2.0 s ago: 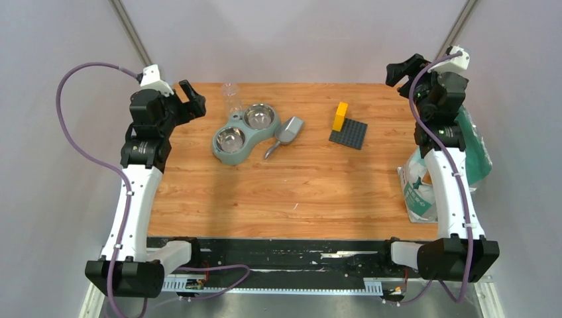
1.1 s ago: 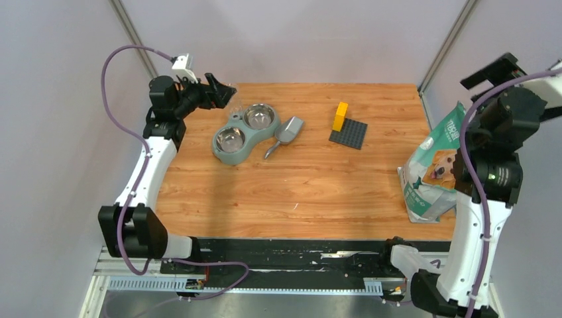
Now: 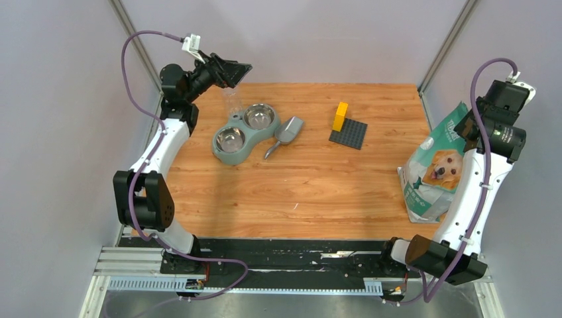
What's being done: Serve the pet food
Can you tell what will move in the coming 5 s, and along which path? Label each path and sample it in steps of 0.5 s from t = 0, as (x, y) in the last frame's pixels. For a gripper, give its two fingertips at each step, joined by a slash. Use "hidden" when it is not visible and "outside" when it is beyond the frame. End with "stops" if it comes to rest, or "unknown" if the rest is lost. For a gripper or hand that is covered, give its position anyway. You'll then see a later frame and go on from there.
green pet food bag: (442, 169) (430, 164) (415, 162) (376, 172) (350, 179) (349, 179) (349, 179) (348, 179) (348, 177) (331, 162) (311, 146)
robot's left gripper: (239, 63)/(251, 65) (239, 63)/(251, 65) (241, 68)/(254, 70) (289, 97)/(302, 104) (304, 151)/(319, 157) (282, 153)/(300, 156) (292, 172)/(306, 170) (303, 177)/(311, 173) (308, 172)/(308, 172) (297, 146)/(297, 146) (298, 119)/(298, 119)
robot's right gripper: (465, 129)/(471, 133) (448, 123)/(449, 123) (401, 118)/(402, 119) (399, 101)/(400, 102) (404, 133)/(406, 135) (387, 146)/(402, 168) (384, 154)/(398, 175) (381, 152)/(394, 173) (381, 152)/(394, 172) (370, 156)/(382, 175) (340, 155)/(348, 171)

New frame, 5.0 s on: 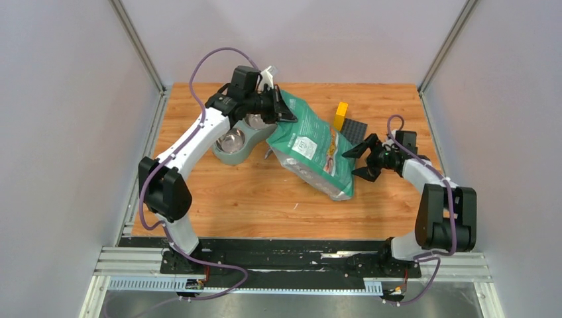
green pet food bag: (312, 147) (311, 137) (322, 139) (327, 140) stops
robot's left gripper: (298, 120)/(298, 120) (309, 110)/(309, 110) (336, 114)/(336, 114) (336, 116)/(341, 117) (319, 99)/(334, 102) (310, 83)/(320, 85) (311, 106)/(321, 106) (315, 104)/(326, 104) (321, 106)/(332, 106) (322, 100)/(333, 100) (322, 99)/(333, 99)
robot's right gripper: (341, 156)/(350, 172) (325, 147)/(333, 162) (358, 136)/(370, 153) (354, 128)/(367, 145) (357, 112)/(370, 129) (335, 97)/(348, 105) (334, 100)/(336, 101) (350, 98)/(351, 99) (341, 97)/(351, 101) (341, 99)/(346, 101) (344, 96)/(355, 101)

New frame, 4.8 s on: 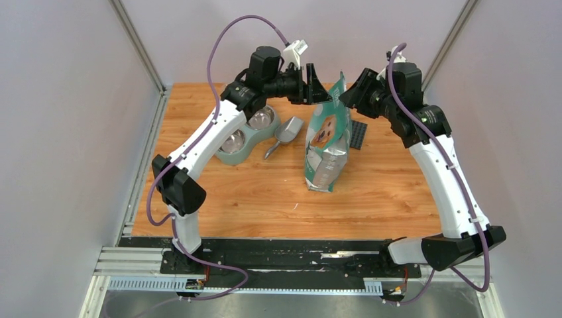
robot's left gripper: (322, 99)/(333, 99) (322, 99)/(333, 100) (323, 101)/(335, 101) (325, 96)/(338, 96) (334, 98)/(338, 98) (338, 97)/(338, 97) (342, 90)/(343, 90) (340, 97)/(342, 96) stops
robot's right gripper: (341, 97)/(352, 102) (346, 97)/(353, 101) (342, 101)/(349, 104) (341, 104)/(350, 106) (339, 105)/(346, 106) (337, 104)/(346, 107) (339, 103)/(346, 106) (343, 103)/(347, 105) (340, 103)/(347, 106) (337, 101)/(347, 106) (340, 104)/(341, 104)

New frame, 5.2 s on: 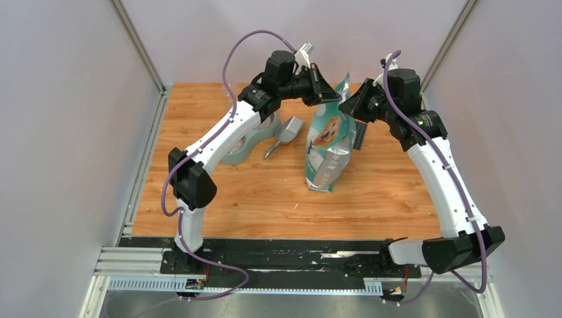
robot's left gripper: (343, 98)/(343, 98) (339, 97)/(339, 97) (338, 97)/(338, 97) (337, 96)/(337, 96) (339, 95)/(339, 95) (336, 98)/(336, 98) (336, 96)/(336, 96) (333, 98)/(333, 98) (323, 86)/(323, 86) (325, 82)/(329, 83) (330, 91)/(340, 93)
robot's right gripper: (340, 107)/(341, 107) (356, 103)/(357, 104) (342, 91)/(351, 95) (337, 89)/(344, 93) (336, 88)/(340, 91) (337, 92)/(338, 93) (345, 92)/(346, 92) (356, 94)/(357, 94) (360, 89)/(361, 89) (350, 94)/(358, 95) (340, 106)/(349, 107)

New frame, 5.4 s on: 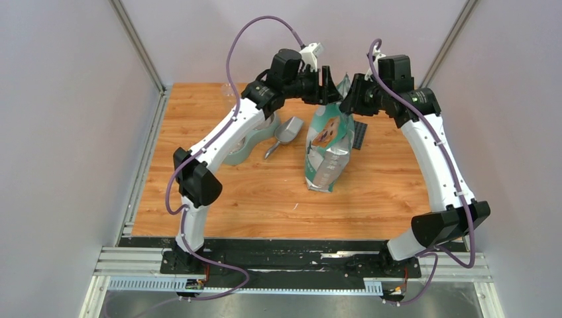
green pet food bag: (329, 138) (329, 138) (330, 135) (324, 133) (314, 132) (312, 133) (316, 131) stops
robot's left gripper: (332, 98)/(344, 99) (342, 98)/(342, 98) (324, 94)/(324, 94) (313, 89)/(313, 89) (300, 90)/(300, 90) (294, 81)/(296, 82) (277, 64)/(287, 66) (254, 84)/(270, 85) (214, 111)/(234, 107) (193, 137)/(213, 129) (194, 139)/(214, 131)
robot's right gripper: (339, 108)/(346, 109) (345, 110)/(346, 110) (356, 102)/(357, 102) (344, 99)/(346, 99) (321, 98)/(336, 98) (317, 104)/(318, 104) (317, 93)/(333, 93) (315, 76)/(335, 76) (256, 114)/(273, 110) (260, 150)/(275, 152) (263, 155)/(274, 158)

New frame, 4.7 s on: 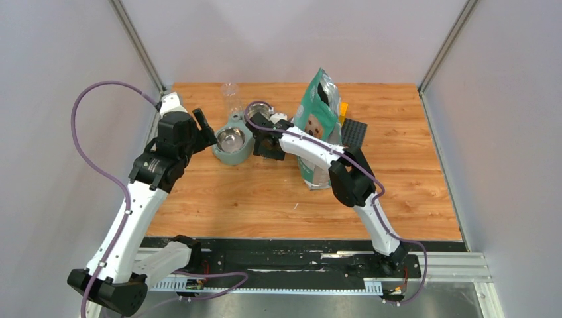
grey scoop: (286, 135) (285, 135) (282, 132) (277, 122) (265, 107) (248, 100) (248, 102) (252, 104) (255, 102) (256, 98) (259, 96)
robot's left gripper: (192, 138)/(212, 130) (194, 140)/(214, 132) (195, 140)/(215, 133) (206, 139)/(226, 132) (217, 126)/(238, 115) (232, 112)/(250, 102) (242, 105)/(245, 104) (247, 107)/(247, 107) (254, 95)/(254, 95) (257, 91)/(257, 91) (242, 73)/(260, 82)
robot's right gripper: (261, 155)/(276, 158) (264, 153)/(272, 156) (268, 152)/(271, 153) (266, 139)/(270, 141) (259, 132)/(264, 133) (249, 133)/(254, 133) (252, 136)/(256, 135) (241, 135)/(268, 125) (258, 85)/(277, 84) (258, 96)/(272, 95) (271, 88)/(276, 90)

